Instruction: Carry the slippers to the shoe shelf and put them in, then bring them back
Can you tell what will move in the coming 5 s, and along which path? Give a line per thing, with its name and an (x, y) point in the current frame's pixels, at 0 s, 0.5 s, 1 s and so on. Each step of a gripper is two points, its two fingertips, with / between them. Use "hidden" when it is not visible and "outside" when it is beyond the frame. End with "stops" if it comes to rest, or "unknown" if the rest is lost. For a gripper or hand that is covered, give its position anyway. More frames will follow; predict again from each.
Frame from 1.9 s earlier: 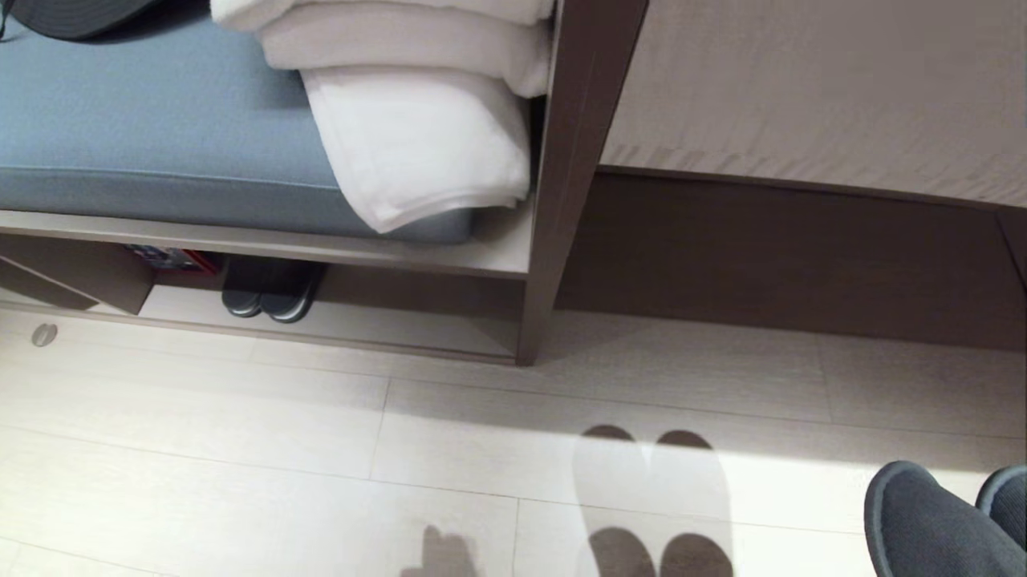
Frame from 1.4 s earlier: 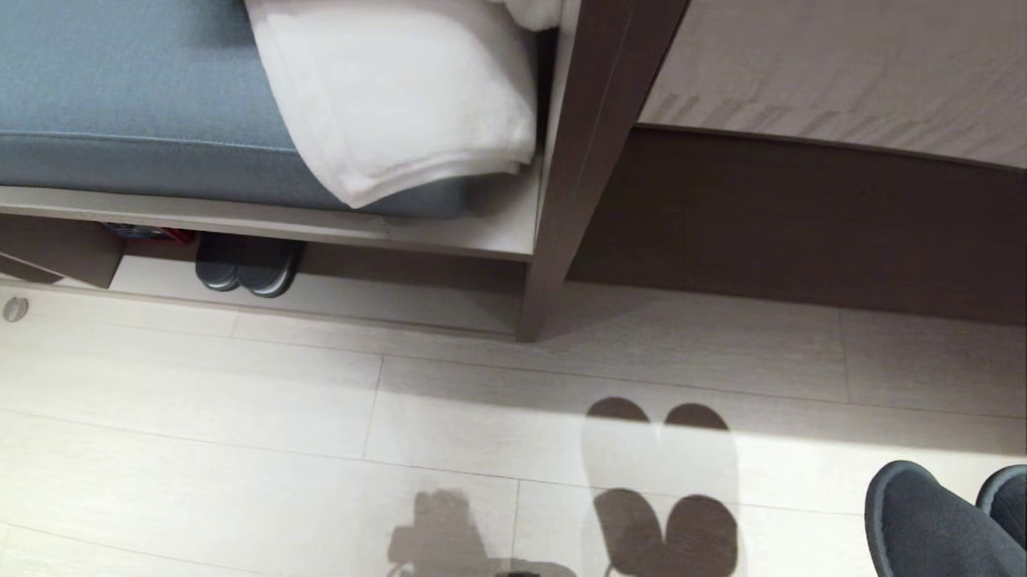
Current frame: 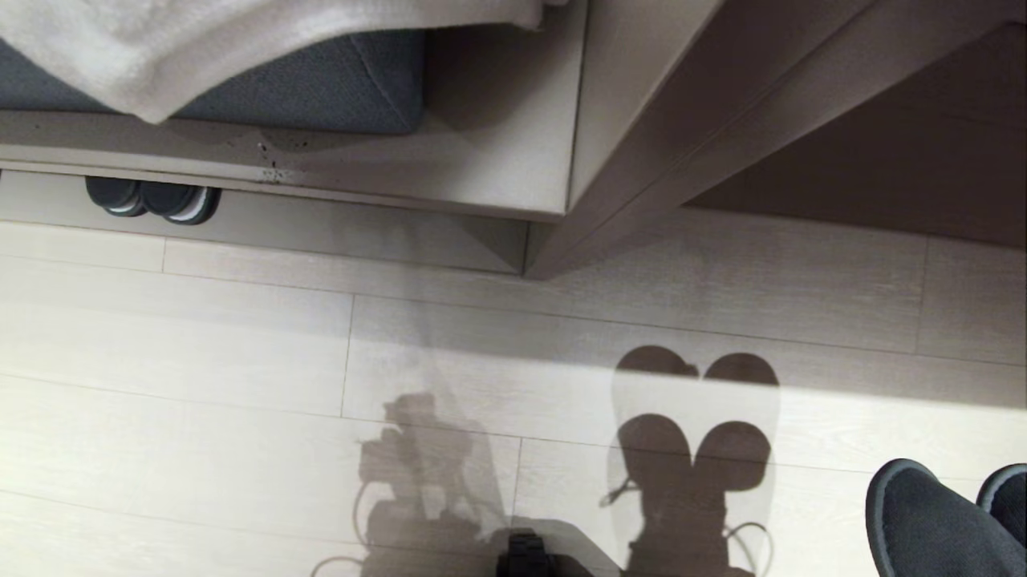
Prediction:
dark grey slipper: (948, 540) (950, 539) (972, 527) (922, 433) (807, 345) (734, 316) (704, 304) (695, 297) (693, 306) stops
dark grey slipper: (1013, 511) (1014, 509) (1022, 479) (1001, 403) (897, 343) (811, 314) (780, 311) (769, 312) (767, 325) (765, 337) (764, 346)
robot's right gripper: outside outside outside (978, 409)/(982, 409) (831, 306)/(834, 306) (766, 288)/(769, 288) (742, 287)/(744, 287) (716, 300)/(753, 304) (703, 324)/(759, 328) (709, 347)/(777, 346) (707, 363)/(780, 357)

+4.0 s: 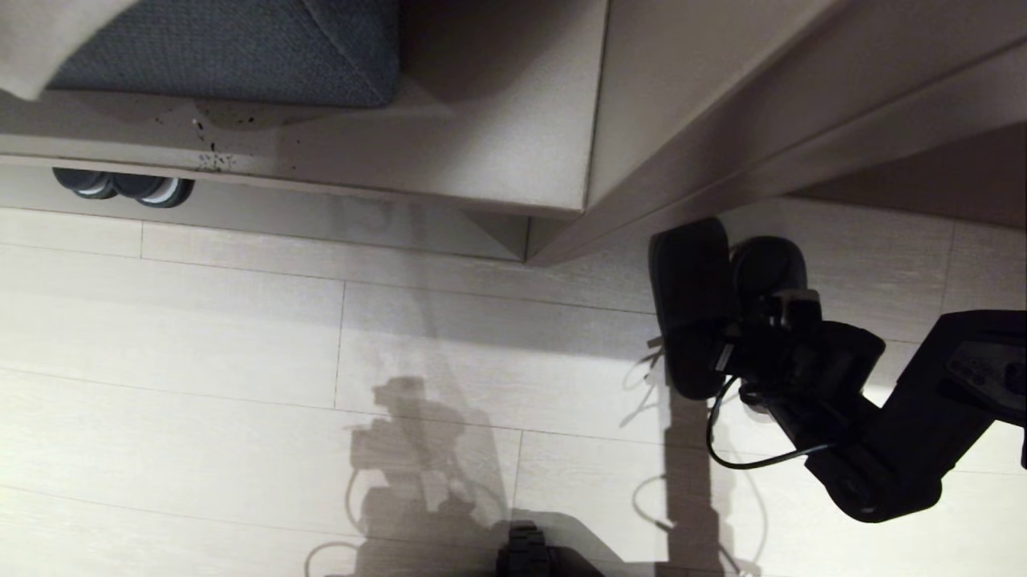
dark grey slipper: (767, 325) (765, 337) (764, 346) (760, 341) (757, 339) (757, 340) (757, 338) (763, 331) (769, 319) (771, 315) (770, 310)
robot's right gripper: (703, 324)/(759, 328) (709, 347)/(777, 346) (707, 363)/(780, 357) (736, 337)/(789, 334) (776, 353)/(779, 353) (776, 378)/(778, 378) (776, 357)/(778, 357) (765, 336)/(767, 335) (769, 320)/(771, 320) (779, 311)/(781, 311) (791, 306)/(794, 306)

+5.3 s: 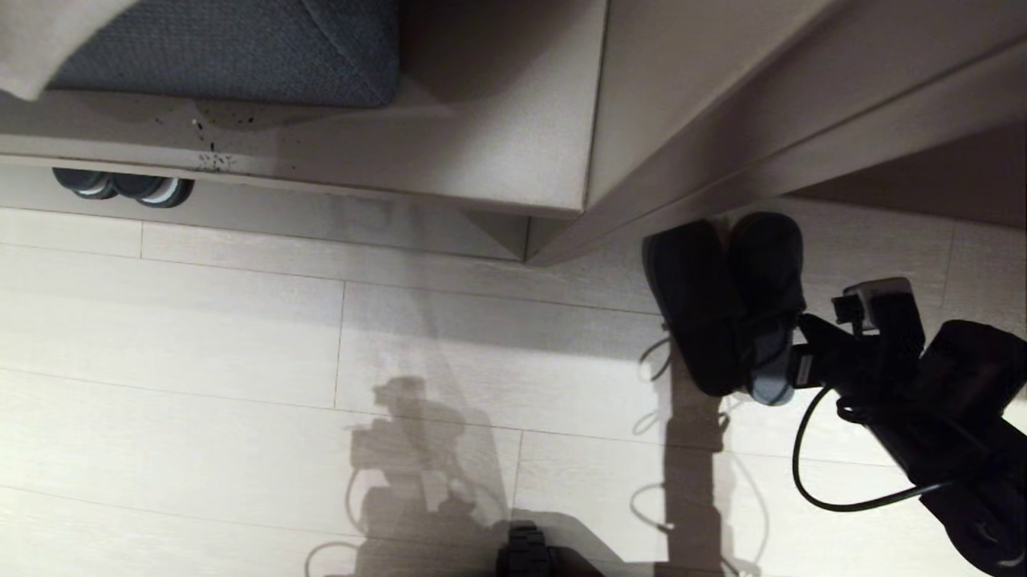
dark grey slipper: (695, 306) (695, 306) (695, 306) (695, 306) (695, 306) (695, 306) (685, 315) (671, 333) (658, 353) (649, 375) (642, 396)
dark grey slipper: (767, 308) (767, 308) (767, 308) (767, 308) (767, 308) (767, 308) (753, 317) (734, 334) (716, 355) (702, 376) (693, 396)
robot's right gripper: (804, 321)/(806, 320) (833, 327)/(835, 327) (914, 350)/(917, 349) (1002, 387)/(1005, 386) outside outside outside stops

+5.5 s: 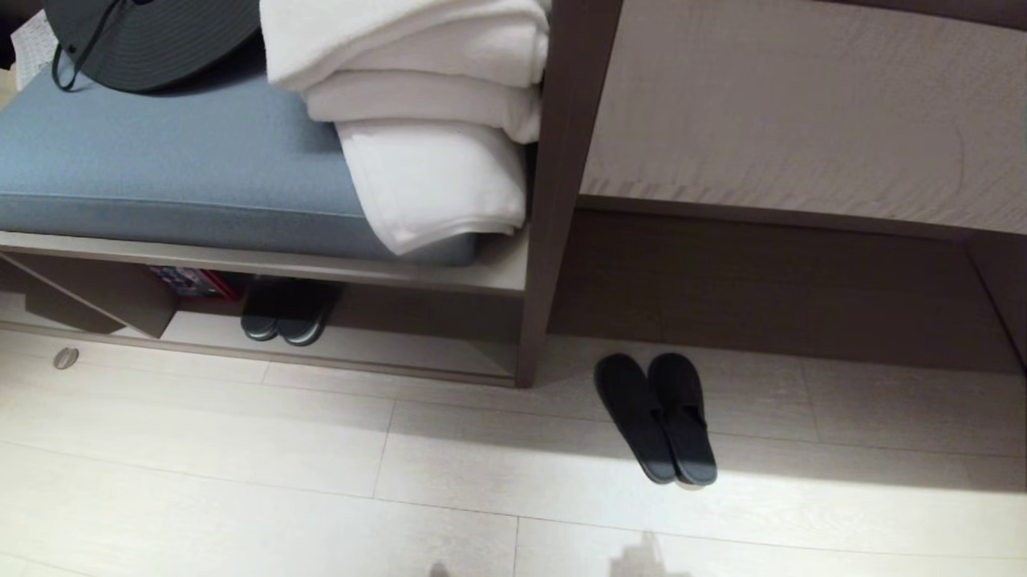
dark grey slipper: (636, 418) (631, 440) (627, 462) (625, 486) (624, 511) (624, 524) (622, 529) (621, 534) (614, 532) (606, 528) (597, 524)
dark grey slipper: (684, 418) (678, 440) (672, 462) (667, 486) (665, 510) (664, 522) (664, 528) (664, 533) (656, 530) (645, 524) (634, 519)

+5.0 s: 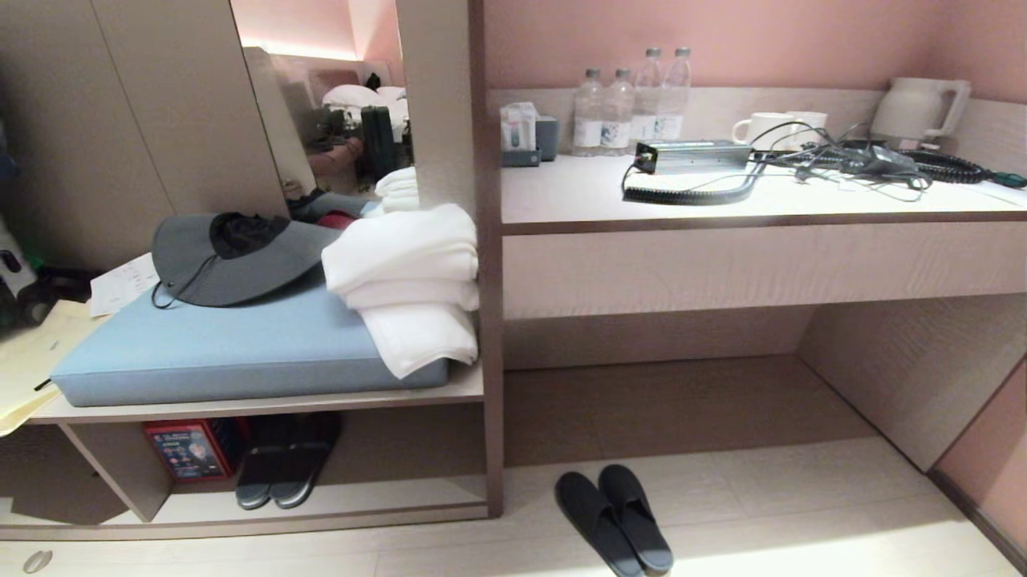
dark grey slipper: (597, 524) (636, 523) (685, 526) (755, 537) (799, 537) (841, 537) (839, 529) (827, 509) (804, 477) (783, 447) (772, 431)
dark grey slipper: (634, 519) (673, 517) (723, 520) (798, 534) (843, 533) (884, 532) (882, 524) (865, 506) (840, 474) (816, 443) (804, 428)

